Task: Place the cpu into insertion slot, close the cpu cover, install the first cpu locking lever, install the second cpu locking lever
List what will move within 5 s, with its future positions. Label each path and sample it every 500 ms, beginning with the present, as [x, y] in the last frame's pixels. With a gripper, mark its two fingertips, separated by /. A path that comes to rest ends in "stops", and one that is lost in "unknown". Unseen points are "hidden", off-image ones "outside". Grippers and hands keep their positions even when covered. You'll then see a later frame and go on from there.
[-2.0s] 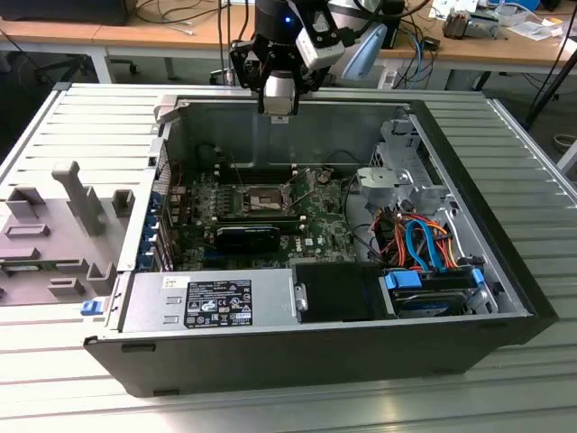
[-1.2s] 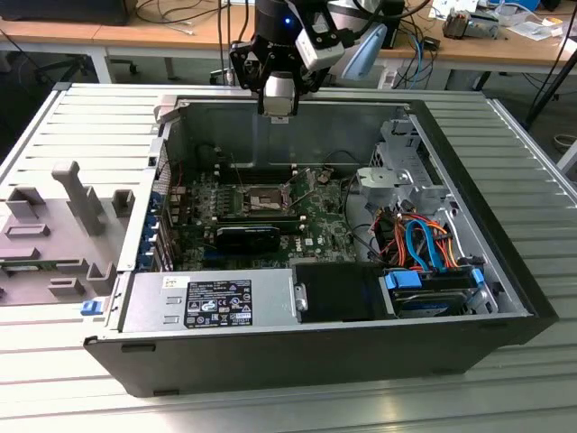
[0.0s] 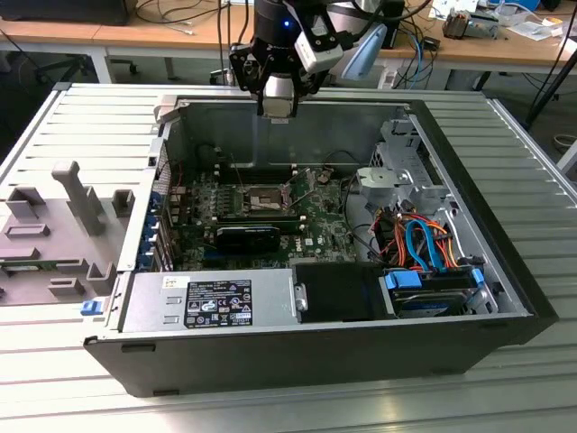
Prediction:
silver CPU chip: [277, 108] [275, 112] [274, 116] [273, 120] [271, 124] stops
gripper: [291, 114]/[262, 113] [286, 122]/[258, 121] [285, 127]/[257, 126] [284, 127]/[257, 126] [285, 130]/[257, 129] stops

